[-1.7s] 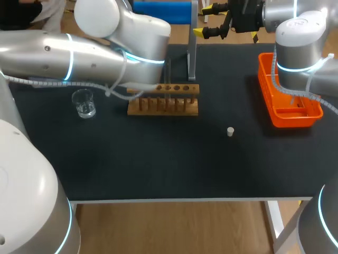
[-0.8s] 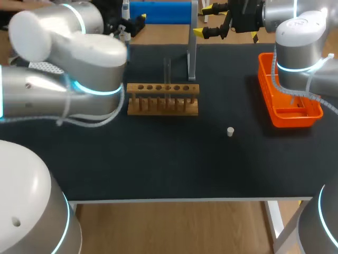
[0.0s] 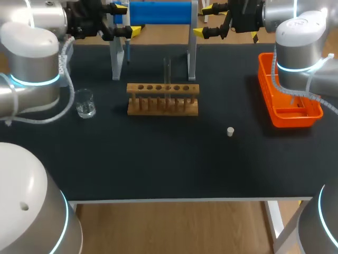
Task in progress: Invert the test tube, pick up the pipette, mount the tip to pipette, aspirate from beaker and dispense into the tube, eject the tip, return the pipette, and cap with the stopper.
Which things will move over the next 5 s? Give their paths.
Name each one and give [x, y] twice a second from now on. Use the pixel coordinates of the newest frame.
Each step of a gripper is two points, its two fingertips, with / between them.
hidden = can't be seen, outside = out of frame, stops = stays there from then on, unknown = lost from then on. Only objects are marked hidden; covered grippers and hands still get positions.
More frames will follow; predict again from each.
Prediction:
robot's left gripper: [128, 11]/[140, 27] [137, 21]/[143, 40] [147, 36]/[152, 55] [155, 44]/[159, 63] [160, 51]/[164, 68] [166, 58]/[169, 75] [170, 58]/[173, 76] [170, 59]/[174, 76] [170, 61]/[175, 78] [172, 61]/[177, 79] [173, 63]/[178, 80]

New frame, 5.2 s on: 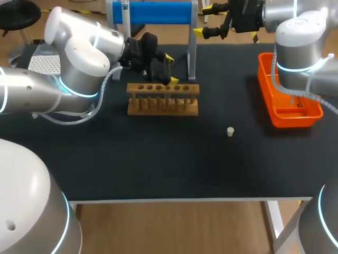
robot's right gripper: [192, 31]/[200, 13] [192, 31]/[200, 13] [192, 31]/[200, 13] [192, 31]/[200, 13] [192, 31]/[200, 13] [192, 31]/[200, 13] [192, 31]/[200, 13] [192, 31]/[200, 13] [192, 31]/[200, 13] [192, 31]/[200, 13] [202, 34]/[209, 15]

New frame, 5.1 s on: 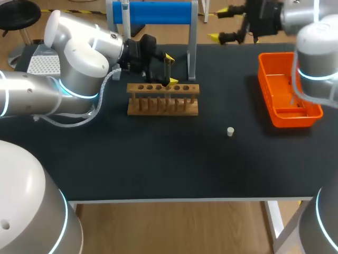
robot's right gripper: [208, 37]/[215, 17] [242, 72]/[250, 52] [263, 106]/[270, 85] [269, 107]/[275, 85] [257, 122]/[265, 102] [245, 137]/[253, 117] [234, 141]/[244, 123] [231, 138]/[239, 126] [228, 136]/[235, 125] [226, 135]/[233, 126] [225, 135]/[231, 127]

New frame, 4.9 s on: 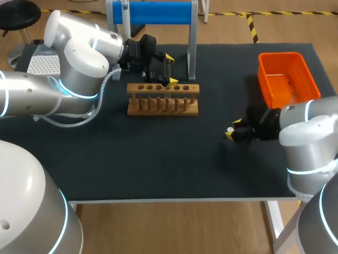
small white stopper: [230, 132] [230, 132] [230, 132] [230, 131] [229, 119] [228, 90] [227, 69] [222, 65] [208, 58] [182, 52] [171, 53]
robot's right gripper: [226, 135]/[232, 126] [224, 135]/[230, 127] [224, 134]/[229, 127] [225, 134]/[229, 128] [224, 128]/[226, 124] [221, 87]/[223, 83] [228, 72]/[229, 69] [230, 71]/[231, 67] [204, 60]/[205, 57] [178, 54]/[178, 50] [168, 55]/[169, 52]

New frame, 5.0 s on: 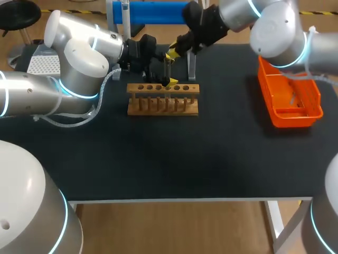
robot's right gripper: [168, 55]/[169, 52] [167, 56]/[168, 53] [167, 60]/[167, 56] [166, 57]/[167, 54] [164, 58]/[165, 55] [163, 57]/[164, 54] [163, 57]/[164, 53] [163, 58]/[163, 54] [163, 58]/[164, 55] [164, 62]/[165, 58] [167, 67]/[171, 52]

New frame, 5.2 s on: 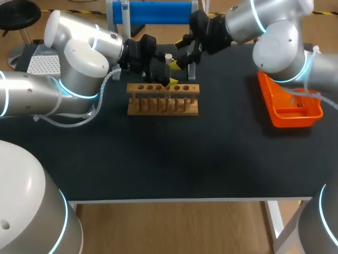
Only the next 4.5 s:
robot's right gripper: [169, 66]/[174, 48] [172, 62]/[176, 44] [170, 61]/[172, 42] [170, 53]/[170, 46] [168, 50]/[168, 50] [167, 53]/[167, 53] [167, 57]/[167, 57] [165, 50]/[165, 50] [177, 51]/[178, 42] [206, 73]/[211, 54]

